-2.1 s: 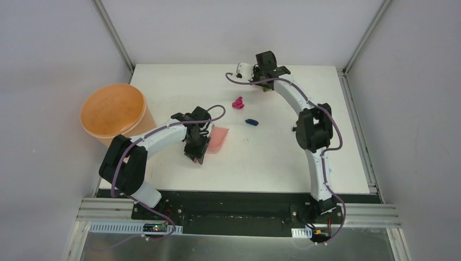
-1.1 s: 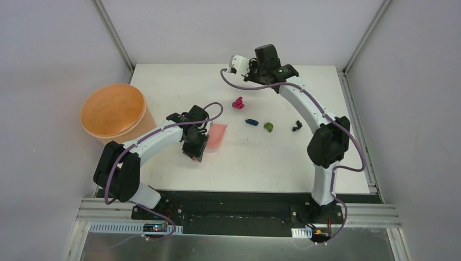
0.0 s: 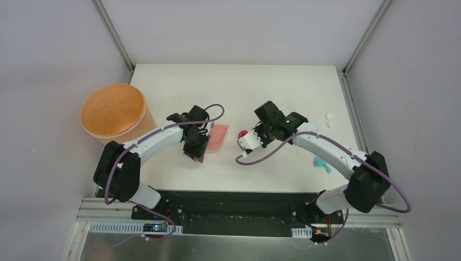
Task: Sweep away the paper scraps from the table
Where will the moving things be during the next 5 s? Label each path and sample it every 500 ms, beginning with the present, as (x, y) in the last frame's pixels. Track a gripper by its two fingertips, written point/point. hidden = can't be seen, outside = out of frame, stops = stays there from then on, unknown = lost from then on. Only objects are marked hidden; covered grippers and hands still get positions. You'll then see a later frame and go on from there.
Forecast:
pink dustpan: (215, 139) (232, 134) (230, 151) (231, 158) (238, 155) (242, 151) (244, 142) (239, 129) (224, 125) (219, 113) (199, 95)
pink hand brush: hidden hidden (290, 118) (281, 125) (260, 134) (257, 132) (262, 126) (272, 122) (264, 131) stops
dark blue paper scrap: hidden (259, 143) (259, 143) (256, 146) (247, 152) (244, 154) (245, 148) (241, 140) (227, 136) (224, 125) (208, 104)
green paper scrap: hidden (277, 132) (277, 132) (277, 132) hidden hidden hidden hidden hidden hidden (199, 102)
robot's left gripper: (198, 159)/(203, 161) (209, 151)/(214, 154) (204, 163)/(208, 167) (201, 164)/(205, 168) (211, 160)/(214, 164) (214, 160)/(217, 164) (215, 152)/(218, 157) (210, 148)/(214, 152) (201, 148)/(205, 151) (201, 139)/(206, 142) (190, 126)/(196, 128)
robot's right gripper: (267, 128)/(267, 128) (292, 100)/(293, 99) (294, 110)/(295, 109) (287, 116)/(288, 116) (261, 123)/(262, 123) (261, 123)/(261, 123) (274, 117)/(274, 117) (283, 117)/(284, 117) (278, 129)/(278, 129) stops

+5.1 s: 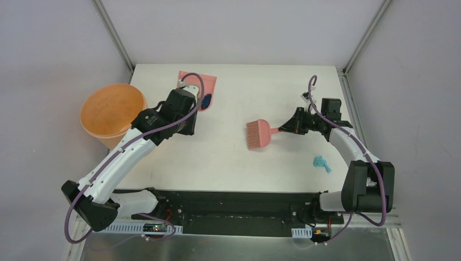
pink dustpan: (197, 92) (165, 79) (146, 70) (129, 78) (121, 89) (125, 85) (125, 66) (137, 62) (139, 75) (141, 76) (145, 78)
pink hand brush: (261, 133) (261, 134) (264, 137) (265, 138) (264, 138) (264, 139) (258, 141) (225, 152) (188, 160) (167, 149) (190, 143)
magenta paper scrap: hidden hidden (145, 80) (130, 88) hidden hidden hidden hidden hidden hidden hidden
dark blue paper scrap: (206, 101) (177, 86) (158, 77) (143, 89) hidden (158, 155) (158, 154) (158, 154) (158, 154) hidden hidden
green paper scrap: (199, 102) (172, 89) (152, 82) (136, 87) hidden hidden hidden hidden hidden hidden hidden
robot's left gripper: (187, 124)/(193, 126) (171, 114)/(177, 113) (167, 102)/(172, 100) (160, 100)/(163, 97) (158, 92)/(157, 89) (160, 84)/(157, 81) (160, 66)/(160, 64) (167, 96)/(171, 93) (164, 109)/(169, 107) (161, 111)/(167, 110) (164, 112)/(169, 111)
robot's right gripper: (280, 128)/(280, 128) (280, 129)/(280, 129) (282, 131)/(282, 131) (284, 132)/(284, 132) (283, 132)/(283, 132) (283, 133)/(283, 133) (282, 133)/(282, 133) (242, 135)/(242, 135) (200, 145)/(200, 145) (178, 133)/(178, 133) (200, 135)/(200, 136)

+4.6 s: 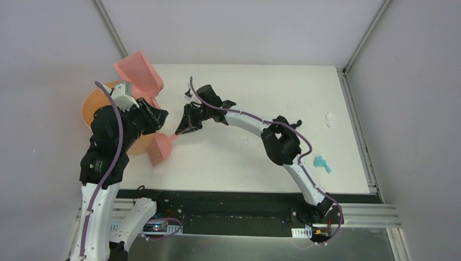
pink dustpan: (141, 76) (146, 79) (202, 107) (233, 132) (239, 152) (237, 158) (240, 159) (242, 156) (245, 156) (248, 159) (249, 158)
pink hand brush: (163, 147) (196, 142) (252, 128) (302, 131) (338, 148) (326, 160) (302, 144) (333, 127) (336, 119) (299, 125) (272, 132)
black paper scrap: (296, 125) hidden (296, 125) (296, 125) (296, 125) (296, 125) (296, 125) (296, 125) (296, 125) (282, 135) (260, 151)
light blue paper scrap: (321, 164) (321, 164) (321, 164) (321, 164) (321, 164) (310, 157) (274, 137) (274, 137) (274, 137) (267, 144) (254, 155)
white paper scrap: (329, 120) (329, 120) hidden hidden (329, 120) (329, 120) hidden (329, 120) (322, 121) (292, 132) (259, 146)
robot's left gripper: (161, 111)/(167, 110) (165, 113)/(170, 112) (200, 134)/(204, 135) (218, 161)/(222, 164) (214, 170)/(218, 173) (211, 173)/(215, 176) (213, 174)/(217, 177) (215, 166)/(219, 170) (216, 166)/(219, 170) (220, 167)/(223, 171) (223, 167)/(226, 171)
robot's right gripper: (177, 133)/(178, 133) (209, 131)/(210, 131) (274, 122)/(275, 122) (311, 116)/(312, 116) (351, 145)/(351, 145) (337, 148)/(338, 148) (313, 136)/(313, 136) (349, 114)/(349, 114) (349, 107)/(349, 107) (297, 113)/(297, 112) (272, 130)/(273, 129)

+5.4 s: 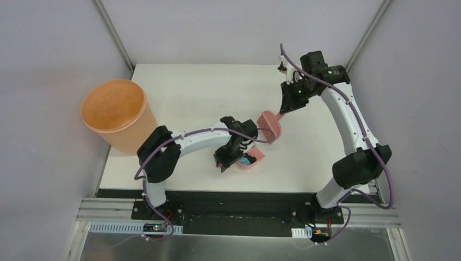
pink dustpan: (248, 157) (241, 159) (237, 162) (240, 162) (242, 161) (244, 163) (247, 167) stops
pink hand brush: (271, 125) (288, 105) (279, 109) (258, 136) (283, 121) (307, 108) (311, 115) (307, 115) (305, 119) (305, 123) (304, 124)
black paper scrap: (250, 158) (242, 159) (239, 162) (242, 161) (245, 158) (247, 160) (250, 164) stops
light blue paper scrap: (245, 160) (237, 162) (234, 164) (236, 165) (239, 163) (241, 165) (243, 169) stops
white paper scrap: (249, 149) (241, 151) (238, 154) (240, 155) (241, 154) (243, 156) (246, 160) (244, 160) stops
robot's left gripper: (221, 167)/(224, 171) (211, 170)/(215, 174) (207, 172)/(211, 176) (211, 173)/(214, 177) (213, 170)/(217, 174) (214, 173)/(217, 178) (217, 176)/(219, 181) (214, 177)/(217, 182) stops
robot's right gripper: (282, 112)/(283, 112) (293, 91)/(294, 91) (279, 99)/(279, 99) (256, 127)/(256, 127) (286, 108)/(286, 108) (318, 88)/(319, 88) (304, 110)/(305, 110) (311, 119)/(311, 119) (304, 119)/(304, 119) (308, 146)/(307, 136) (306, 147)/(310, 136)

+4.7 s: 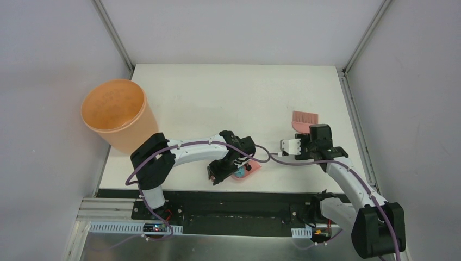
pink dustpan: (243, 169) (245, 168) (249, 159) (236, 129) (207, 101) (194, 91) (186, 84) (179, 77) (175, 66) (156, 66) (131, 67)
black paper scrap: (246, 167) (247, 164) (253, 157) (237, 127) (212, 105) (199, 93) (192, 87) (187, 79) (183, 68) (164, 69) (139, 75)
light blue paper scrap: (240, 172) (241, 170) (246, 164) (232, 135) (210, 111) (199, 100) (192, 93) (187, 85) (185, 74) (166, 75) (144, 76)
white paper scrap: (242, 162) (243, 161) hidden hidden hidden hidden (183, 84) (179, 78) (175, 69) (155, 71) (132, 76)
robot's left gripper: (212, 180)/(215, 184) (214, 179)/(217, 183) (218, 171)/(221, 176) (207, 149)/(212, 152) (191, 132)/(196, 134) (185, 126)/(190, 127) (181, 119)/(186, 120) (181, 114)/(186, 114) (182, 103)/(187, 102) (170, 101)/(175, 100) (156, 102)/(161, 99)
robot's right gripper: (310, 148)/(310, 137) (293, 130)/(311, 118) (291, 131)/(307, 131) (292, 131)/(308, 132) (291, 132)/(307, 134) (290, 133)/(305, 134) (290, 134)/(304, 135) (288, 136)/(302, 138) stops

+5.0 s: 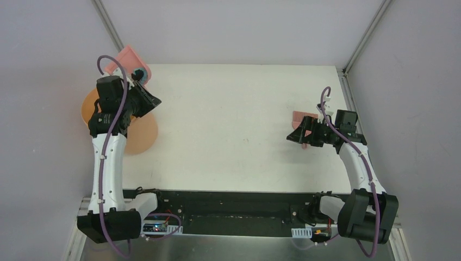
pink dustpan: (130, 67) (122, 72) (121, 75) (115, 78) (102, 81) (97, 80) (99, 82) (119, 62) (148, 47) (176, 72) (201, 101)
light blue paper scrap: (142, 76) (128, 79) (125, 79) hidden hidden hidden hidden hidden hidden hidden hidden
robot's left gripper: (155, 102)/(159, 99) (153, 99)/(155, 95) (156, 91)/(157, 87) (152, 77)/(149, 74) (136, 76)/(132, 74) (132, 74)/(127, 73) (129, 70)/(124, 69) (145, 70)/(141, 69) (176, 73)/(176, 70) (191, 104)/(195, 103) (192, 133)/(196, 133)
robot's right gripper: (288, 137)/(301, 140) (289, 137)/(303, 140) (292, 137)/(307, 140) (296, 136)/(311, 140) stops

